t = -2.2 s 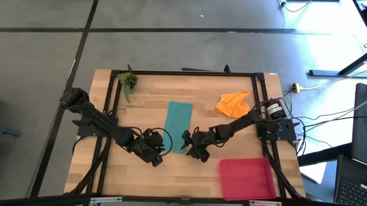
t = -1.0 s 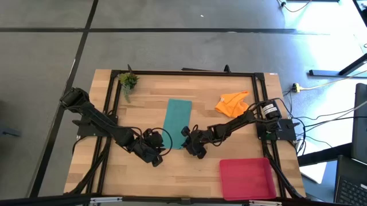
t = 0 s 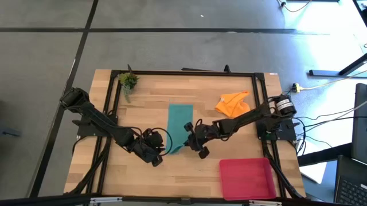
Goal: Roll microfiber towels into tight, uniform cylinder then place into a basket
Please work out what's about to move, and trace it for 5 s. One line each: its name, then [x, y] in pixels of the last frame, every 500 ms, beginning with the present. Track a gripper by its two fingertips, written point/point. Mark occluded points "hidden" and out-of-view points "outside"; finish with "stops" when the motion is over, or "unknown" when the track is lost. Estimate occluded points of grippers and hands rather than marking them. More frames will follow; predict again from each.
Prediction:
teal microfiber towel: [179, 128] [180, 123] [181, 118] [181, 114] [181, 113] [181, 114] [179, 119] [178, 123] stops
robot's left gripper: [164, 146]/[165, 149] [164, 146]/[165, 149] [164, 146]/[165, 149] [164, 146]/[166, 149] [164, 146]/[166, 149] [164, 146]/[165, 149] [164, 146]/[166, 148] [164, 146]/[165, 148] [164, 145]/[166, 148] [168, 142]/[168, 146] [170, 141]/[170, 143]
robot's right gripper: [183, 145]/[183, 145] [183, 132]/[183, 131] [185, 112]/[185, 112] [189, 107]/[189, 107] [189, 110]/[190, 107] [188, 111]/[189, 105] [191, 121]/[191, 115] [183, 135]/[184, 129] [185, 134]/[184, 128] [192, 134]/[191, 128] [194, 135]/[193, 128]

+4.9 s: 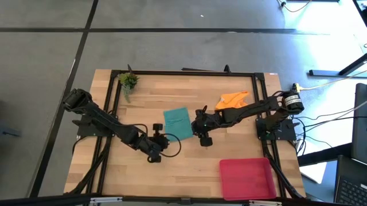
robot's left gripper: [169, 141]/[169, 144] [171, 136]/[171, 140] [170, 137]/[170, 141] [171, 137]/[171, 141] [170, 137]/[170, 141] [169, 138]/[170, 140] [169, 143]/[169, 143] [170, 143]/[170, 143] [172, 146]/[172, 146] [173, 136]/[173, 136] [174, 128]/[174, 128]
robot's right gripper: [193, 134]/[192, 128] [194, 137]/[192, 130] [190, 138]/[188, 132] [188, 137]/[186, 131] [187, 134]/[186, 133] [186, 134]/[186, 134] [187, 140]/[187, 139] [189, 143]/[189, 143] stops

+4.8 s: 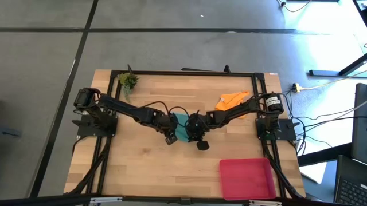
robot's left gripper: [174, 131]/[174, 131] [176, 126]/[176, 126] [178, 124]/[178, 124] [178, 125]/[178, 125] [177, 127]/[177, 127] [177, 128]/[177, 128] [177, 128]/[177, 128] [176, 135]/[176, 135] [175, 142]/[175, 142] stops
robot's right gripper: [190, 143]/[190, 142] [190, 143]/[190, 142] [190, 143]/[190, 142] [191, 142]/[191, 142] [192, 138]/[192, 137] [190, 127]/[190, 127] [192, 120]/[192, 120] [192, 129]/[192, 129] [189, 132]/[189, 131] stops

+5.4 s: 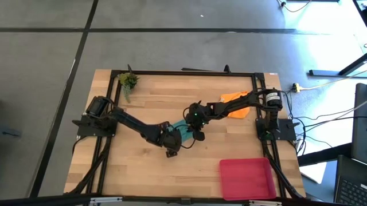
robot's left gripper: [174, 140]/[174, 140] [171, 137]/[171, 137] [168, 135]/[168, 135] [168, 135]/[168, 135] [168, 135]/[168, 135] [168, 135]/[168, 135] [168, 136]/[168, 136] [168, 135]/[168, 136] [167, 133]/[168, 136] [165, 132]/[166, 135] [165, 137]/[166, 139]
robot's right gripper: [189, 131]/[189, 131] [189, 131]/[189, 131] [189, 131]/[189, 131] [188, 133]/[188, 129] [189, 125]/[188, 120] [186, 136]/[184, 130] [183, 132]/[182, 127] stops

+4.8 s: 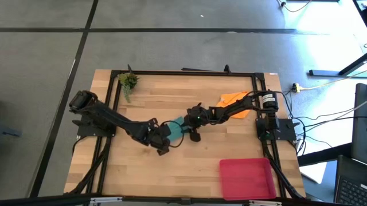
robot's left gripper: [165, 134]/[166, 137] [165, 136]/[166, 139] [168, 141]/[168, 144] [168, 138]/[169, 142] [169, 135]/[170, 140] [168, 136]/[168, 140] [167, 138]/[167, 139] [168, 134]/[168, 134] [168, 138]/[168, 138] [169, 136]/[169, 136] [169, 133]/[169, 133]

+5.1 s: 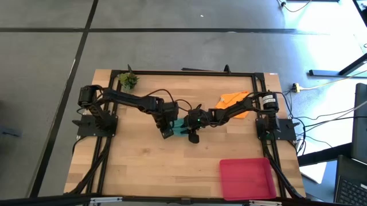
robot's left gripper: [169, 134]/[169, 134] [167, 136]/[167, 136] [167, 131]/[167, 131] [169, 123]/[169, 123] [166, 132]/[166, 132] [166, 133]/[166, 133] [170, 132]/[170, 132] [170, 128]/[170, 128] [169, 125]/[169, 125] [171, 120]/[171, 120] [171, 119]/[171, 119]

